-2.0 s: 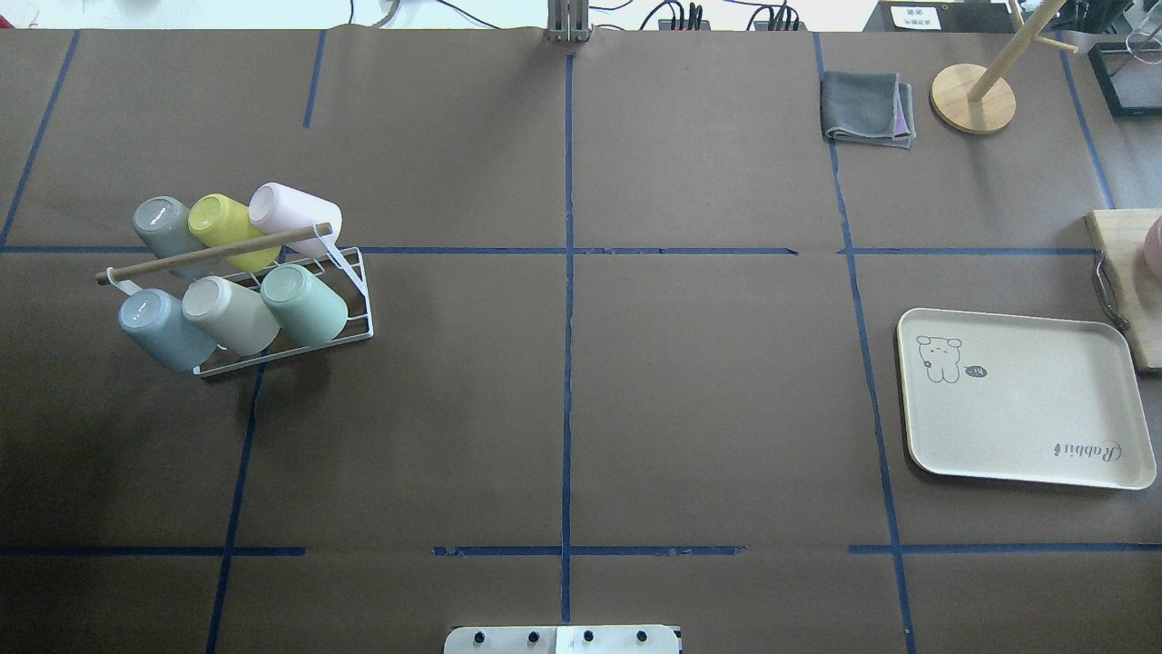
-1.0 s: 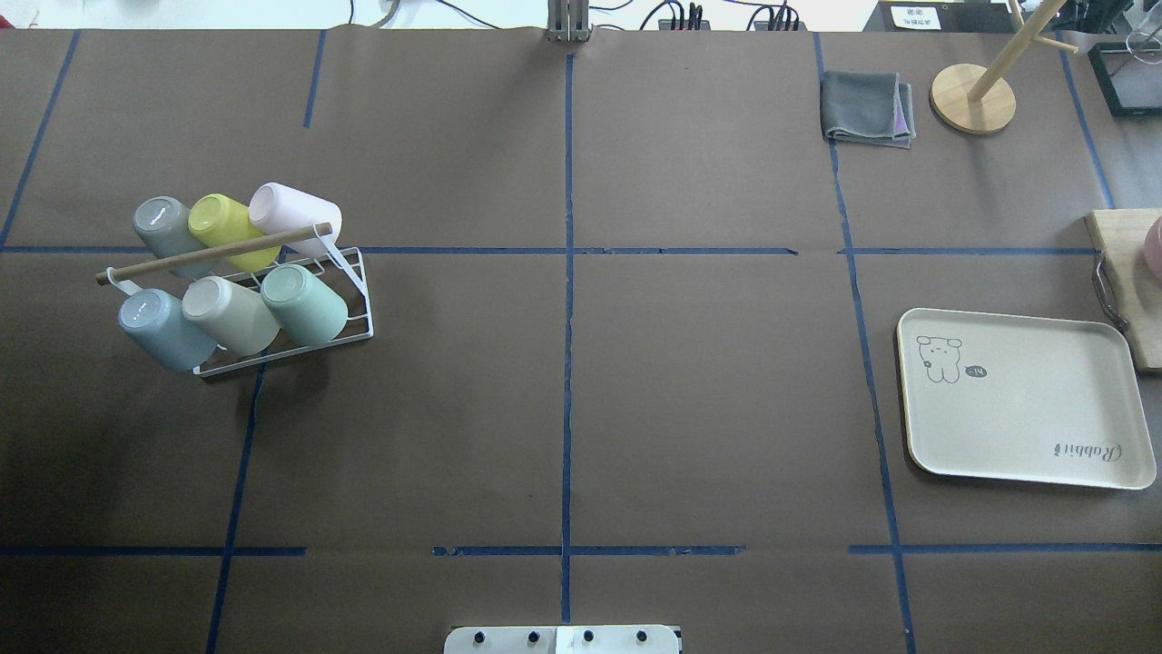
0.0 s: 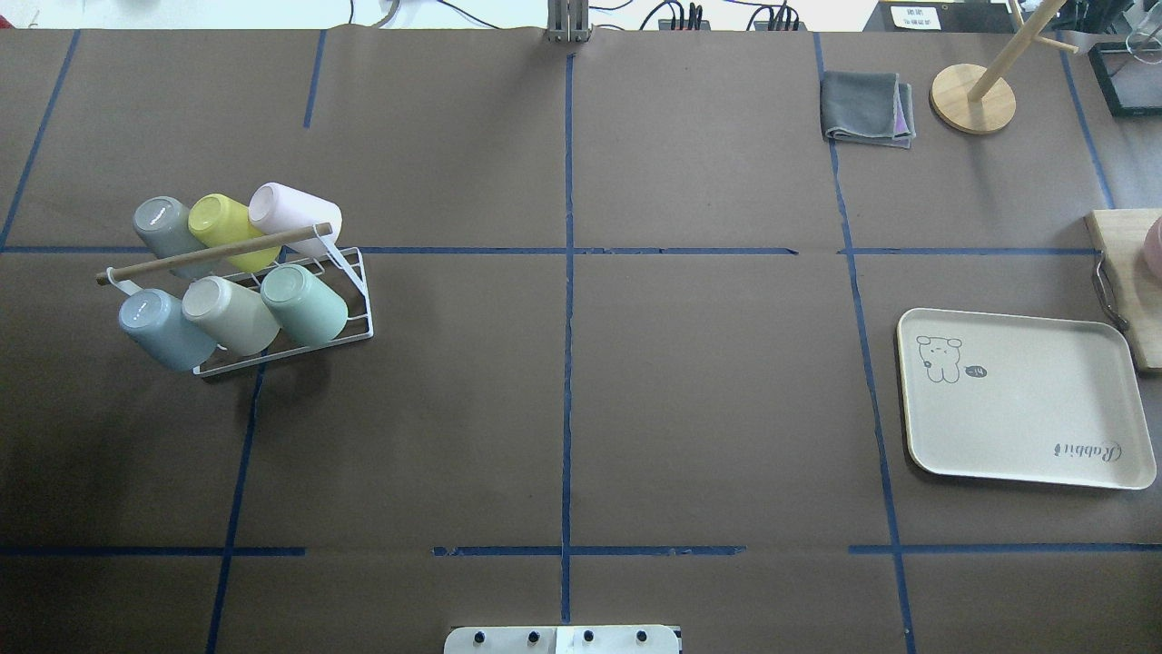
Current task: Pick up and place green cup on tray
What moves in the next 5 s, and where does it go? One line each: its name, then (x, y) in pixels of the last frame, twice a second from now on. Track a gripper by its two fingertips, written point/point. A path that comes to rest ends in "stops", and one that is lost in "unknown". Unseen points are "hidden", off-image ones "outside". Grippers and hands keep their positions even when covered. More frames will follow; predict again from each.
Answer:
cream rabbit tray: (1024, 398) (1024, 398) (1024, 398) (1024, 398) (1024, 398) (1024, 398) (1024, 398) (1027, 395) (1010, 386) (1016, 345) (938, 260)
robot's right gripper: outside outside outside (1138, 369)/outside (1119, 390)/outside (1114, 403)/outside (1122, 409)/(1156, 415) (1135, 411)/(1142, 412) (1125, 399)/(1129, 399) (1145, 359)/(1148, 360) (1099, 289)/(1102, 290)

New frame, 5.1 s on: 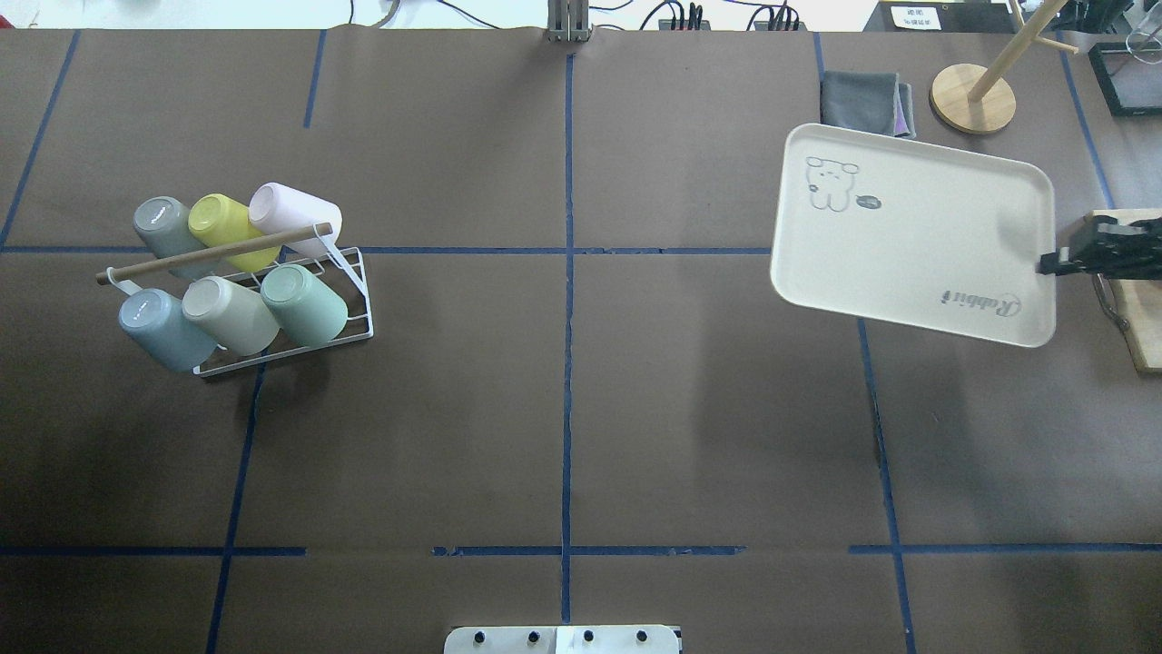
cream rabbit tray: (911, 234) (788, 283) (665, 331) (557, 373) stops
robot's left gripper: outside outside outside outside outside outside outside outside outside/(30, 208) (109, 122)/(107, 221) (224, 192)/(178, 269)
robot's right gripper: (1050, 269)/(1053, 270) (839, 281)/(842, 282) (700, 357)/(704, 357) (678, 375)/(681, 375) (651, 364)/(682, 367) (686, 302)/(750, 314) (786, 243)/(857, 245) (922, 205)/(996, 196) (991, 207)/(1063, 198) (1013, 220)/(1085, 214) (1017, 225)/(1089, 221)

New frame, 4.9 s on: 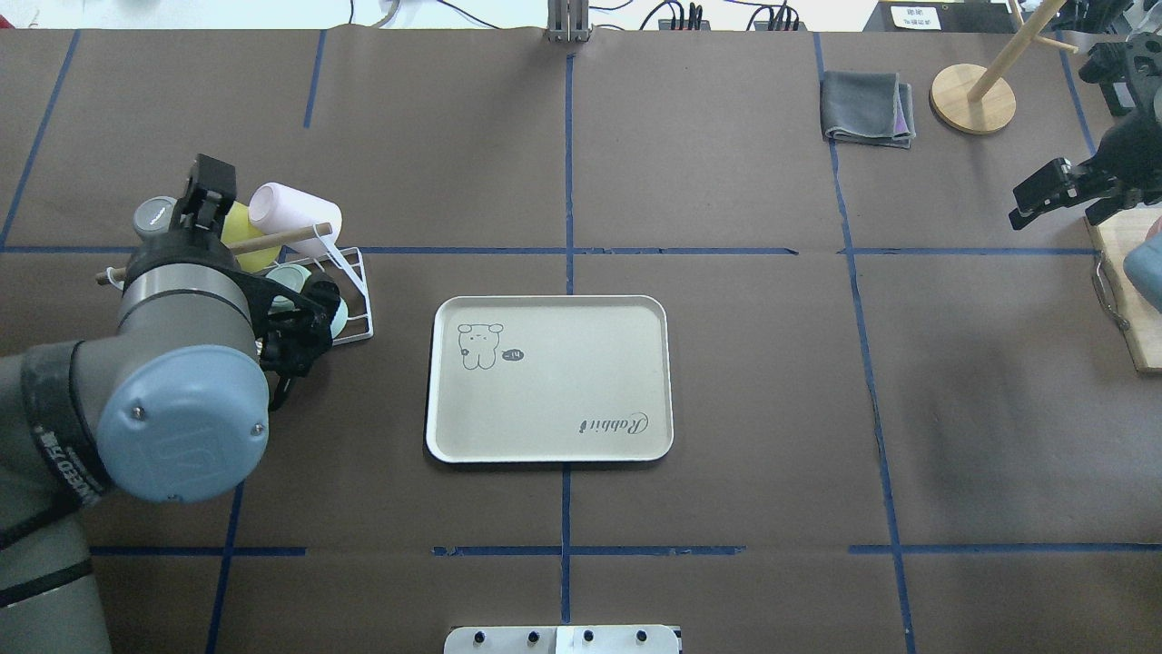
mint green cup: (303, 303) (303, 303) (303, 303) (303, 303) (303, 303) (303, 303) (302, 303) (296, 294) (287, 280) (273, 264) (243, 240)
robot's left gripper: (204, 175)/(169, 259) (284, 237)/(210, 291) (333, 274)/(257, 315) (338, 286)/(265, 323) (345, 286)/(274, 319) (342, 278)/(272, 310) (333, 274)/(266, 304) (319, 267)/(268, 290) (311, 249)/(260, 273) (301, 236)/(248, 262) (274, 210)/(218, 240)

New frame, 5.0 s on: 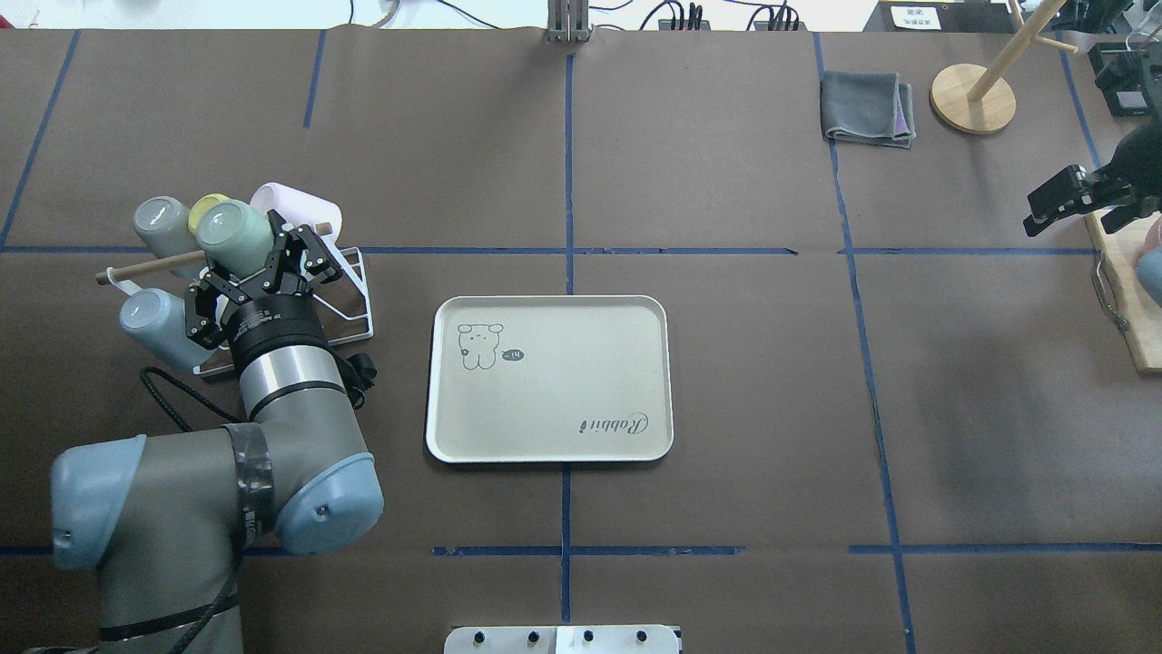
mint green cup: (243, 240) (214, 198) (299, 223) (396, 238) (501, 242) (533, 270) (548, 294) (551, 317) (554, 325) stops
robot's left gripper: (274, 210)/(218, 240) (243, 157)/(196, 204) (299, 193)/(303, 258) (382, 216)/(423, 273) (479, 231)/(525, 272) (525, 258)/(566, 295) (544, 292)/(580, 327) (547, 314)/(581, 346) (547, 318)/(582, 350) stops

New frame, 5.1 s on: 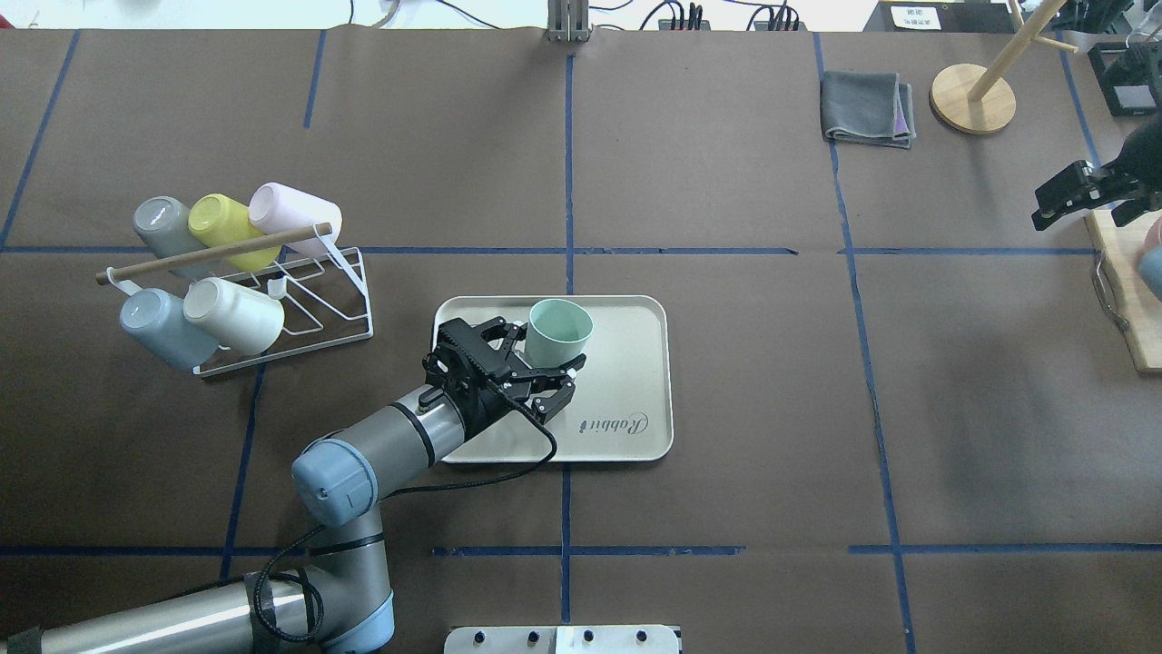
robot's left gripper: (549, 321)/(586, 356) (544, 319)/(588, 360) (547, 309)/(596, 354) (564, 266)/(623, 316) (491, 177)/(556, 230) (295, 98)/(363, 142) (21, 44)/(91, 83) outside outside outside outside
robot's right gripper: (1039, 224)/(1113, 220) (1039, 225)/(1114, 221) (1039, 224)/(1114, 220) (1040, 222)/(1114, 217) (1051, 212)/(1126, 208) (1082, 190)/(1160, 188) (1153, 213)/outside outside outside outside outside

